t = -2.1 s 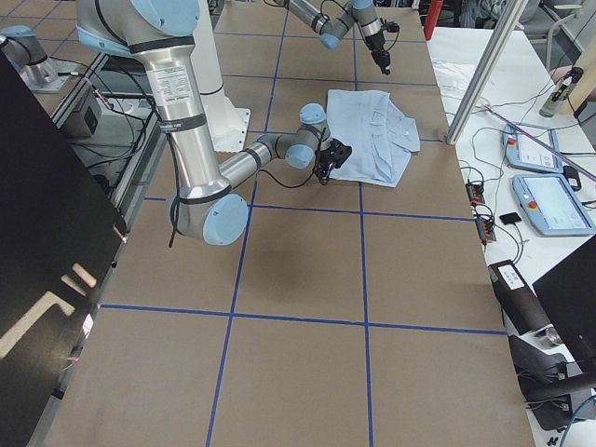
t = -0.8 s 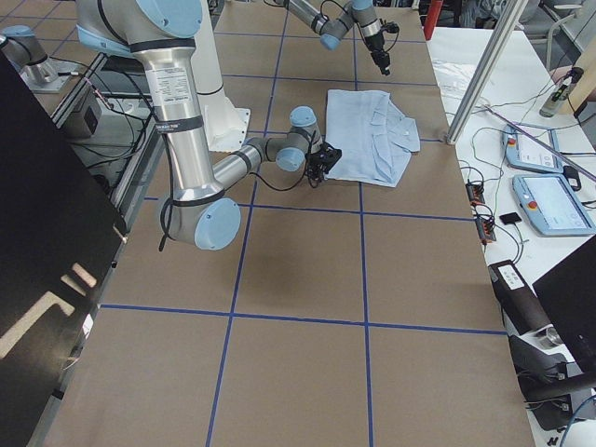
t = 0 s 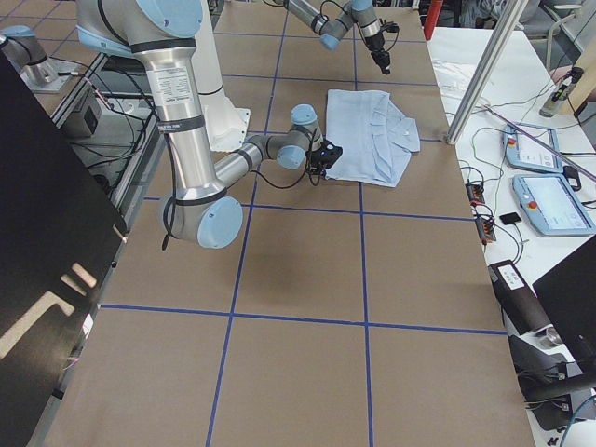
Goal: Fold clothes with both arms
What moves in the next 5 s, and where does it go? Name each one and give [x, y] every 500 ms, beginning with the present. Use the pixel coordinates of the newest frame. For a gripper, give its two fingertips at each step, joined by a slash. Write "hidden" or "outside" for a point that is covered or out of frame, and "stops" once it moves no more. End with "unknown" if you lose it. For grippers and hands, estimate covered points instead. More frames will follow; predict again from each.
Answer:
light blue shirt: [369, 138] [363, 139] [329, 148] [303, 153] [292, 156] [292, 156] [292, 156] [292, 156] [292, 156] [292, 156] [305, 149]
robot's left gripper: [384, 74]/[388, 75] [384, 74]/[388, 75] [381, 71]/[384, 72] [349, 68]/[353, 68] [322, 80]/[328, 80] [307, 96]/[314, 97] [307, 106]/[313, 108] [305, 104]/[312, 107] [302, 105]/[309, 109] [302, 107]/[307, 110] [313, 101]/[313, 101]
robot's right gripper: [324, 175]/[324, 175] [320, 170]/[320, 170] [266, 159]/[266, 159] [220, 149]/[220, 149] [233, 145]/[220, 152] [288, 139]/[271, 151] [308, 143]/[294, 157] [312, 148]/[297, 161] stops

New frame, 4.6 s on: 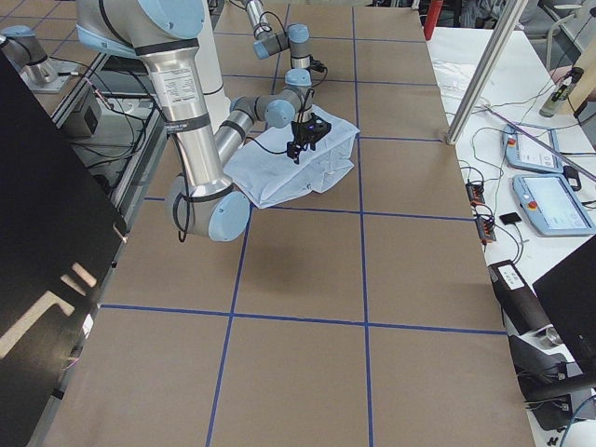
light blue shirt: [292, 156] [307, 148] [322, 140] [332, 135] stops
robot's left gripper: [303, 107]/[307, 109] [317, 100]/[317, 100] [362, 99]/[362, 99] [390, 101]/[390, 101] [376, 87]/[379, 89] [367, 75]/[369, 77] [366, 72]/[367, 75] stops
robot's right gripper: [312, 151]/[297, 164] [312, 152]/[298, 164] [313, 150]/[298, 162] [314, 142]/[300, 155] [311, 127]/[301, 143] [287, 129]/[286, 144] [278, 131]/[282, 142] [281, 137]/[286, 146] [289, 146]/[295, 155] [292, 157]/[298, 167] [290, 148]/[291, 161]

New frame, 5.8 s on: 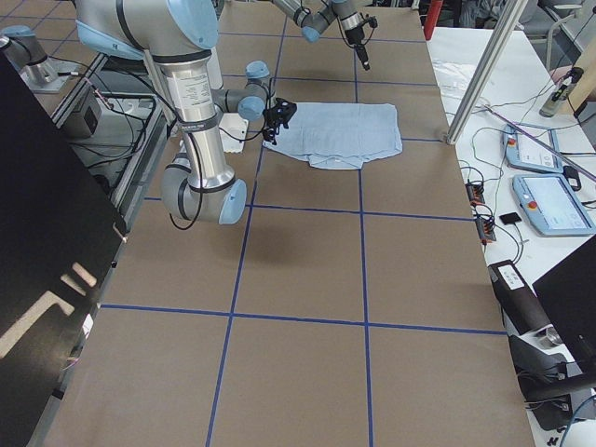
robot's left gripper: [365, 69]/[367, 71] [365, 68]/[367, 71] [365, 69]/[367, 71] [365, 69]/[367, 71] [365, 69]/[367, 71] [365, 68]/[367, 71] [363, 69]/[366, 71] [338, 70]/[342, 69] [306, 85]/[311, 85] [286, 99]/[292, 100] [279, 102]/[284, 103]
robot's right gripper: [284, 129]/[269, 142] [282, 133]/[265, 144] [280, 138]/[263, 148] [278, 139]/[263, 148] [276, 141]/[264, 148] [270, 144]/[270, 144] [267, 143]/[267, 143] stops

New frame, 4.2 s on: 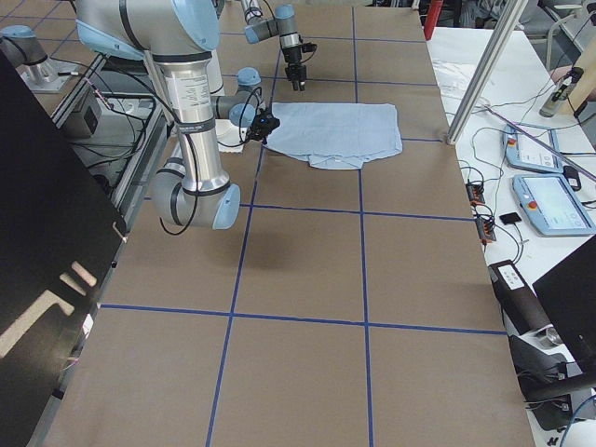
light blue shirt: [335, 133] [335, 133] [335, 133] [335, 133] [335, 133] [335, 133] [335, 132] [338, 132] [347, 132] [355, 132] [361, 134]
robot's left gripper: [297, 91]/[303, 91] [283, 100]/[289, 101] [276, 103]/[282, 105] [273, 105]/[278, 106] [273, 105]/[275, 106] [272, 99]/[272, 99] [286, 87]/[286, 87] [314, 76]/[314, 76] [346, 76]/[346, 76] [364, 81]/[364, 81] [378, 92]/[378, 92]
robot's right gripper: [265, 144]/[265, 144] [265, 143]/[265, 143] [265, 143]/[265, 143] [265, 143]/[265, 143] [265, 142]/[265, 143] [267, 137]/[267, 137] [283, 124]/[283, 124] [312, 119]/[312, 119] [345, 119]/[345, 119] [372, 121]/[372, 121] [384, 131]/[384, 131]

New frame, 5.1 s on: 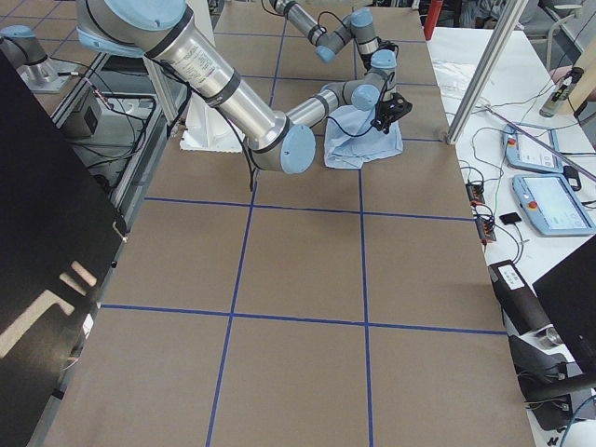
robot's left gripper: [381, 95]/[381, 95] [387, 99]/[387, 99] [387, 96]/[393, 98] [387, 82]/[393, 83] [384, 65]/[388, 67] stops
robot's right gripper: [386, 134]/[386, 134] [389, 143]/[389, 143] [397, 136]/[389, 143] [394, 121]/[382, 131] [356, 110]/[345, 122] [338, 111]/[328, 122] [337, 114]/[329, 123] [338, 116]/[331, 125] [337, 115]/[331, 124] stops

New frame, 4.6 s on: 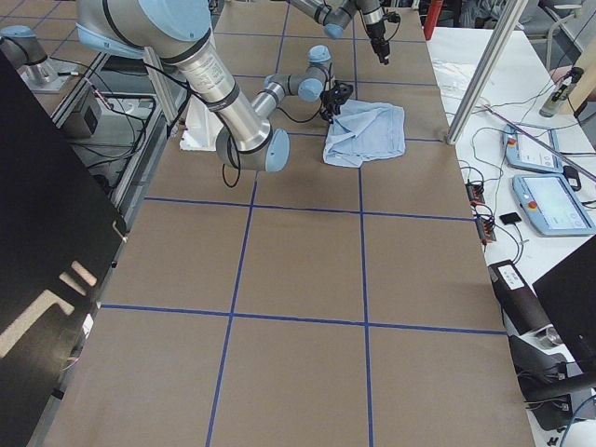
robot's left gripper: [382, 63]/[386, 65] [382, 64]/[386, 65] [382, 64]/[386, 65] [381, 64]/[385, 65] [381, 64]/[385, 65] [381, 63]/[385, 65] [381, 63]/[385, 65] [378, 61]/[381, 63] [372, 41]/[371, 44] [356, 17]/[351, 25] [342, 8]/[334, 15]
robot's right gripper: [338, 115]/[332, 124] [336, 119]/[335, 120] [346, 115]/[346, 115] [367, 125]/[367, 125] [386, 134]/[386, 134] [390, 145]/[390, 145] [392, 147]/[391, 150] [399, 143]/[395, 158] [399, 164]/[394, 184] [381, 201]/[379, 223] [352, 234]/[356, 260]

